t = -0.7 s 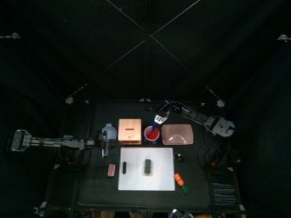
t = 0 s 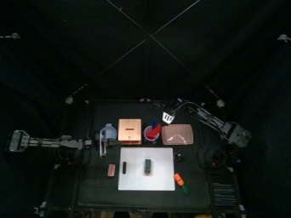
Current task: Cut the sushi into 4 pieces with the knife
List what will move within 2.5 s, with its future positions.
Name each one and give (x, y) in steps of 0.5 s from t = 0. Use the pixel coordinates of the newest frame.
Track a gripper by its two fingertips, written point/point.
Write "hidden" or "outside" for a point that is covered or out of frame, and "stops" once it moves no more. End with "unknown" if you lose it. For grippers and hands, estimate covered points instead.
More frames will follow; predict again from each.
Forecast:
red plastic knife: (157, 129) (156, 132) (154, 140) (151, 148) (150, 151) (149, 152)
robot's left gripper: (119, 142)/(119, 142) (118, 139)/(118, 143) (120, 141)/(120, 147) (127, 143)/(126, 154) (134, 145)/(134, 156) (137, 146)/(136, 156)
robot's right gripper: (161, 125)/(162, 125) (163, 131)/(163, 130) (163, 146)/(163, 145) (160, 151)/(160, 150) (159, 153)/(159, 152) (158, 154)/(158, 154)

